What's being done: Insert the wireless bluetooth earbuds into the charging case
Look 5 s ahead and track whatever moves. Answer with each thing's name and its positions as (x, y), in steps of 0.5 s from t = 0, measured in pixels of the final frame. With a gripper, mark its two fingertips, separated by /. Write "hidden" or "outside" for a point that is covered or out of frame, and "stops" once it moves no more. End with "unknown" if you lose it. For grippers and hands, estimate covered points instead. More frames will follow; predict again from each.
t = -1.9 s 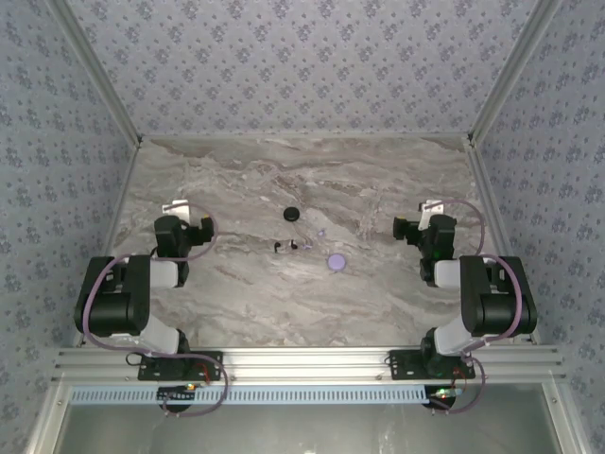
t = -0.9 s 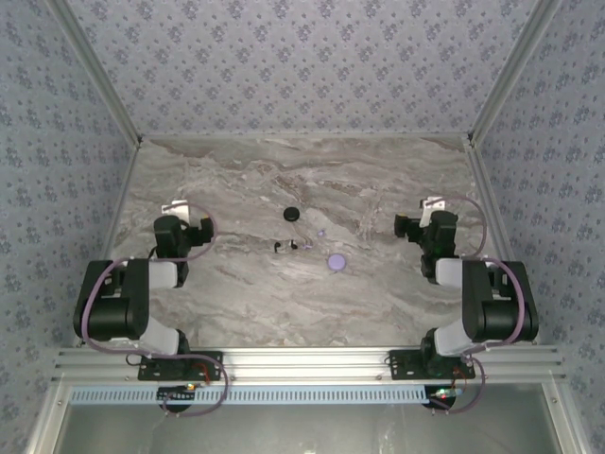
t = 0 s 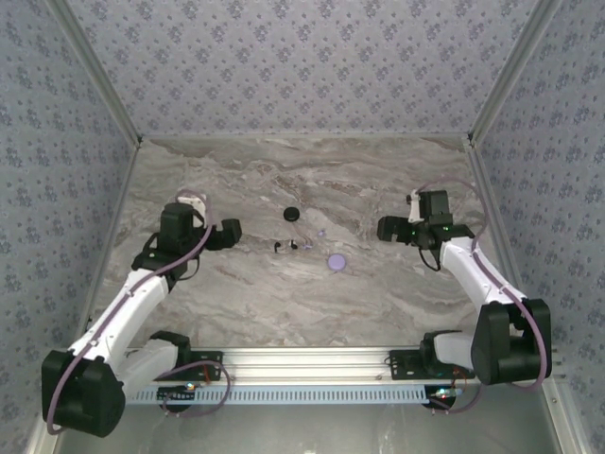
robot's left gripper: (204, 227)/(235, 224) (266, 233)/(288, 234) (321, 236)/(327, 237) (331, 245)/(334, 245) (328, 254)/(330, 254) (322, 261)/(324, 261) (318, 269)/(320, 269) (312, 268)/(314, 268) (319, 258)/(321, 258) (320, 263)/(321, 264) (311, 267)/(316, 268)
robot's right gripper: (383, 228)/(414, 232) (356, 257)/(382, 258) (356, 270)/(363, 271) (348, 274)/(350, 275) (345, 272)/(347, 272) (344, 270)/(346, 270) (344, 269)/(346, 269) (347, 262)/(350, 263) (345, 269)/(348, 269) stops

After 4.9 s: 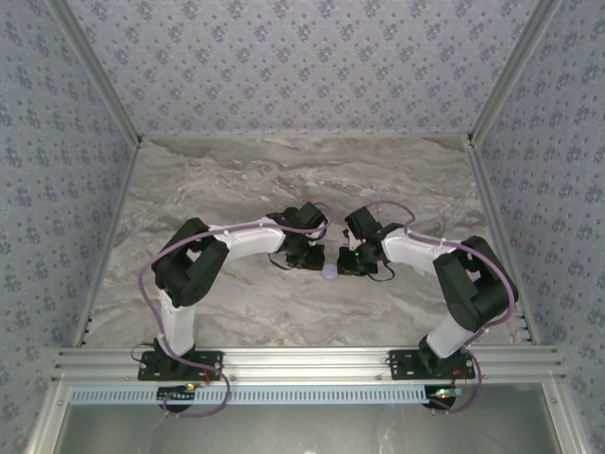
purple round charging case: (330, 271) (330, 271) (330, 271) (329, 272) (328, 272) (328, 272) (328, 272) (328, 272) (327, 272) (320, 267) (303, 224)
robot's left gripper: (315, 267)/(318, 267) (297, 269)/(310, 268) (309, 270)/(323, 266) (315, 273)/(327, 269) (320, 273)/(331, 269) (321, 273)/(330, 269) (321, 272)/(329, 268) (323, 272)/(330, 267) (324, 273)/(330, 269) (318, 266)/(322, 264) (302, 225)/(305, 224)
robot's right gripper: (341, 271)/(345, 271) (341, 263)/(349, 265) (335, 264)/(341, 266) (334, 267)/(340, 269) (333, 267)/(338, 269) (333, 267)/(337, 269) (333, 267)/(337, 269) (333, 267)/(336, 269) (334, 270)/(337, 272) (340, 263)/(347, 266) (339, 222)/(348, 225)

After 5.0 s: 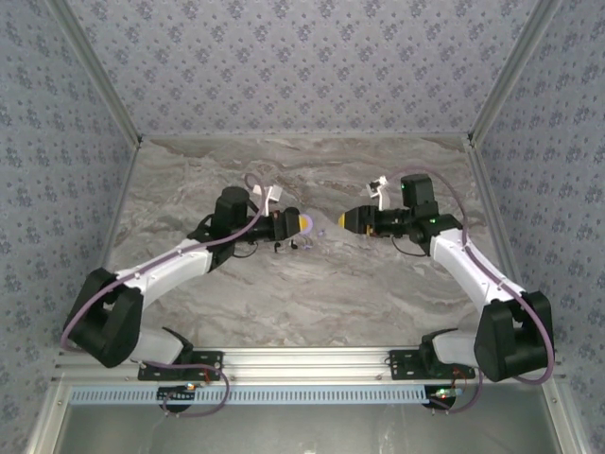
purple round charging case: (303, 224) (304, 217) (305, 210) (306, 211) (306, 211) (306, 213) (305, 214) (304, 214) (303, 212) (305, 217) (307, 226)
robot's left gripper: (302, 224)/(305, 224) (302, 212)/(304, 213) (304, 209)/(306, 210) (306, 210)/(308, 212) (306, 211)/(308, 212) (304, 215)/(308, 217) (303, 215)/(308, 217) (304, 216)/(309, 218) (306, 216)/(308, 218) (303, 214)/(306, 217) (307, 223)/(310, 229)
robot's right gripper: (339, 222)/(348, 224) (326, 211)/(331, 210) (316, 214)/(319, 212) (312, 214)/(314, 212) (311, 212)/(313, 211) (312, 214)/(313, 214) (312, 215)/(313, 214) (312, 213)/(313, 212) (311, 213)/(312, 212) (315, 218)/(322, 215) (318, 225)/(328, 219)

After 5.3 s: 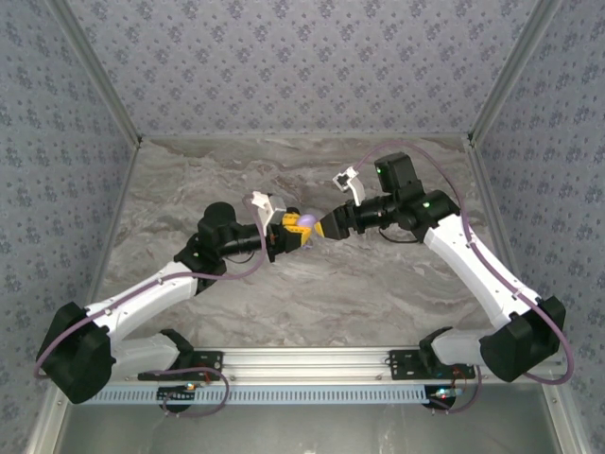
purple round charging case: (306, 225) (308, 227) (311, 229) (293, 226) (277, 230) (271, 235) stops
robot's left gripper: (307, 224)/(310, 230) (309, 228)/(311, 234) (311, 232)/(313, 238) (294, 225)/(297, 230) (275, 234)/(279, 238) (270, 239)/(275, 243) stops
robot's right gripper: (316, 228)/(326, 221) (316, 224)/(328, 217) (321, 216)/(335, 211) (339, 209)/(355, 208) (323, 224)/(334, 224) (317, 226)/(321, 225) (317, 225)/(319, 224) (324, 230)/(327, 229) (327, 233)/(330, 233) (319, 228)/(331, 225) (315, 232)/(328, 226)

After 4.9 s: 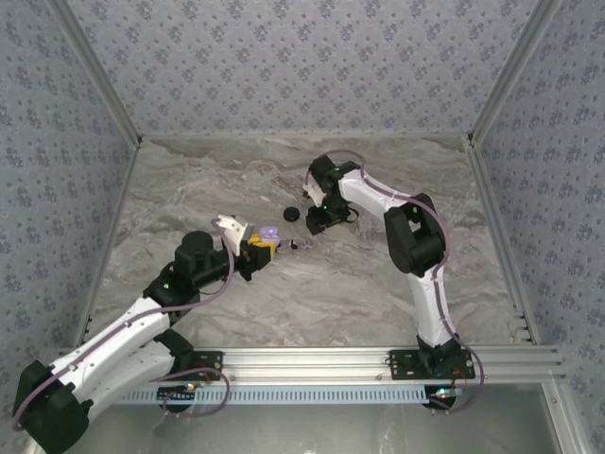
purple round charging case: (269, 236) (269, 236) (268, 236) (268, 236) (268, 236) (268, 236) (269, 236) (270, 237) (273, 238) (278, 236) (283, 231)
robot's left gripper: (269, 241)/(274, 244) (269, 240)/(274, 244) (268, 240)/(273, 244) (268, 240)/(273, 244) (268, 240)/(273, 244) (268, 240)/(273, 244) (267, 240)/(272, 244) (268, 241)/(273, 245) (272, 243)/(278, 246) (277, 242)/(282, 245) (283, 232)/(289, 235)
robot's right gripper: (315, 232)/(328, 226) (314, 234)/(326, 228) (318, 232)/(327, 227) (317, 233)/(324, 229) (317, 234)/(325, 230) (317, 235)/(325, 230) (320, 233)/(325, 230) (325, 231)/(330, 229) (335, 230)/(340, 230) (336, 225)/(341, 226) (334, 208)/(339, 208)

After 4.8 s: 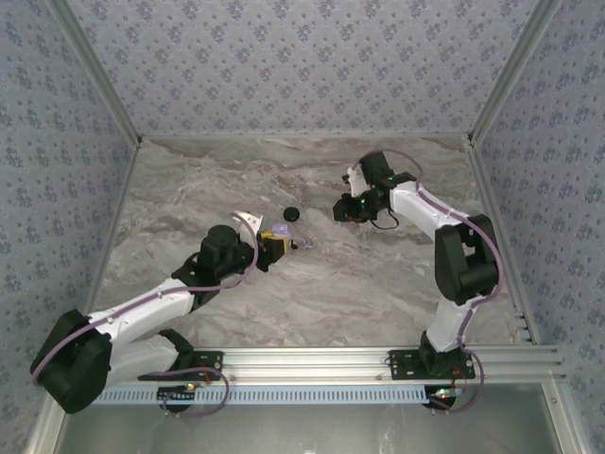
purple round charging case: (281, 233) (287, 229) (294, 225) (299, 220) (300, 216) (300, 214) (299, 213) (299, 213) (299, 213) (297, 214) (294, 217)
robot's left gripper: (280, 237)/(286, 239) (289, 230)/(294, 233) (295, 226)/(301, 230) (300, 223)/(306, 227) (302, 219)/(307, 222) (301, 216)/(307, 220) (301, 216)/(307, 219) (300, 216)/(306, 219) (300, 216)/(306, 219) (301, 215)/(306, 218) (294, 222)/(300, 225)
robot's right gripper: (335, 217)/(340, 218) (328, 204)/(333, 204) (320, 197)/(325, 197) (308, 199)/(314, 199) (304, 198)/(309, 198) (302, 198)/(307, 198) (300, 200)/(305, 199) (299, 203)/(305, 202) (298, 205)/(305, 204) (298, 205)/(313, 204) (318, 198)/(337, 196)

